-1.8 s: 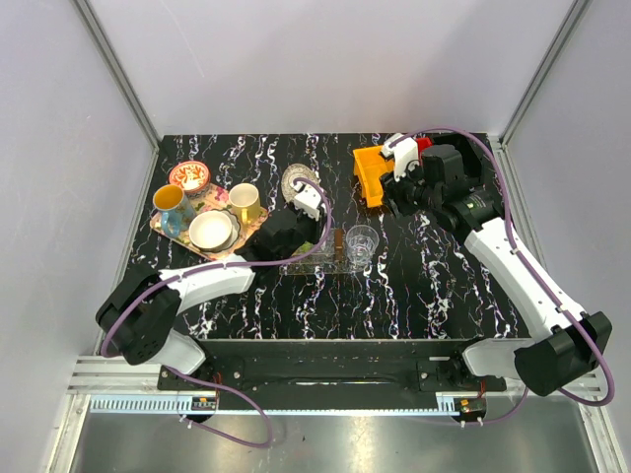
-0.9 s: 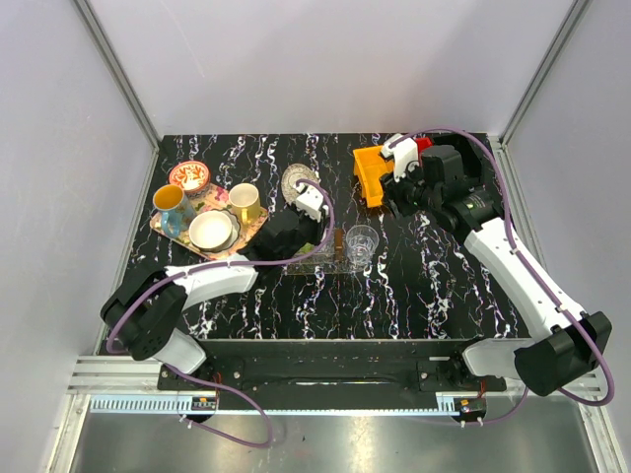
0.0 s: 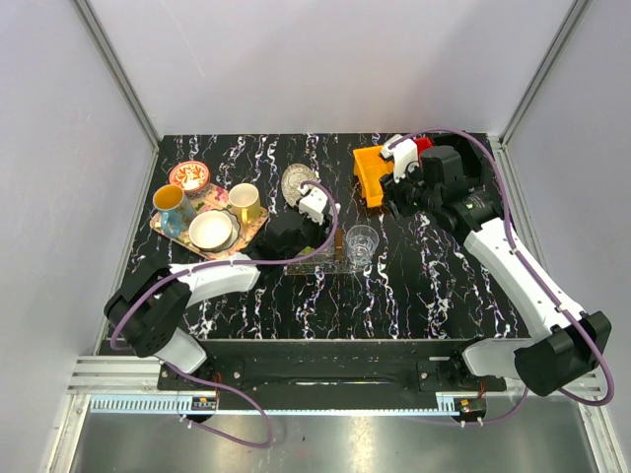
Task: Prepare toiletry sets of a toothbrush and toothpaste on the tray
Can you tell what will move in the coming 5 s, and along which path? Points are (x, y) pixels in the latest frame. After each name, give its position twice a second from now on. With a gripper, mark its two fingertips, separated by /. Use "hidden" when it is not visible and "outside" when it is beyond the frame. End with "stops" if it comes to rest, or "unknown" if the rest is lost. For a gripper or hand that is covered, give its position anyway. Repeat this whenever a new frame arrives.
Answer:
robot's left gripper: (321, 217)/(334, 224) (321, 217)/(334, 225) (320, 215)/(334, 224) (319, 213)/(335, 224) (316, 210)/(332, 223) (303, 204)/(320, 221) (307, 206)/(321, 221) (306, 214)/(317, 229) (307, 217)/(315, 228) (309, 221)/(314, 228) (309, 222)/(313, 229)

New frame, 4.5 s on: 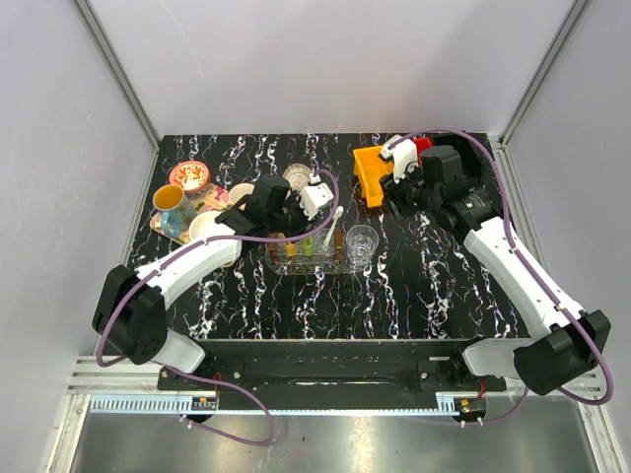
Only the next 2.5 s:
robot's left gripper: (309, 221)/(314, 228) (308, 221)/(313, 230) (306, 215)/(316, 232) (299, 191)/(314, 212) (238, 166)/(272, 184) (196, 163)/(234, 168)
robot's right gripper: (384, 202)/(394, 194) (384, 202)/(394, 194) (384, 202)/(393, 194) (385, 201)/(395, 194) (403, 176)/(438, 164) (422, 160)/(463, 152)

